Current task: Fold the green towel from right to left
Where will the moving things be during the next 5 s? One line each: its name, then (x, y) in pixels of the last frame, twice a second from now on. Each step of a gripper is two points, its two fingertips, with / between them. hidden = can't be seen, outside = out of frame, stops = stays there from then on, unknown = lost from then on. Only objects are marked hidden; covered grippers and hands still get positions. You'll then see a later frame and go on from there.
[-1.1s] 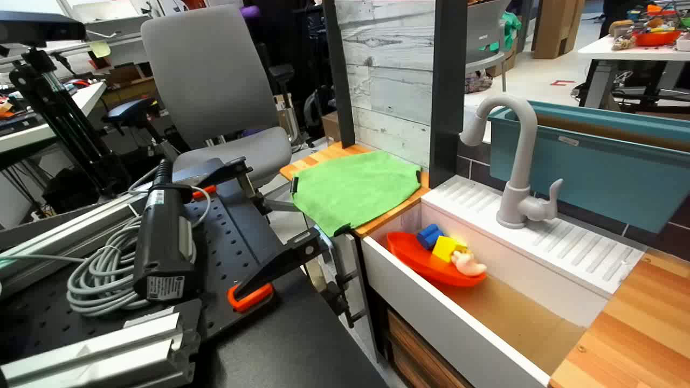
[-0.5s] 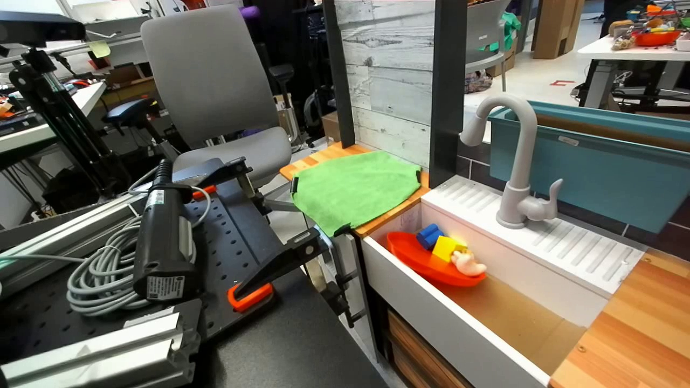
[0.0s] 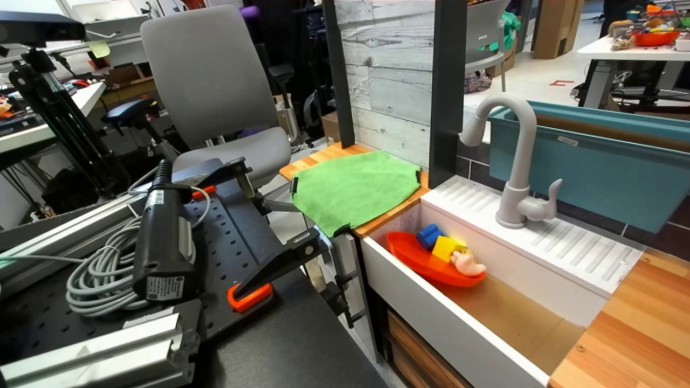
gripper: outside (363, 55)/(335, 46) (380, 71)/(352, 60) (386, 110)/(359, 98) (401, 149)/(378, 135) (413, 171)/(391, 156) (416, 188)/(395, 173) (415, 201)/(395, 185) (412, 205)/(400, 195) (414, 205)/(413, 204) (413, 202)/(412, 201)

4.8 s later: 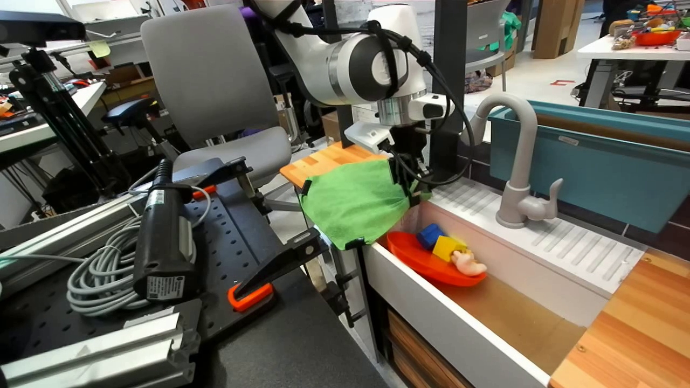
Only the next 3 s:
green towel: (360, 199) (354, 195) (349, 183) (343, 185) (339, 191) stops
gripper: (414, 204)/(412, 203) (396, 176)/(394, 175) (364, 138)/(362, 137) (342, 158)/(341, 158) (330, 190)/(328, 190) (337, 188)/(327, 186) (353, 157)/(332, 153)

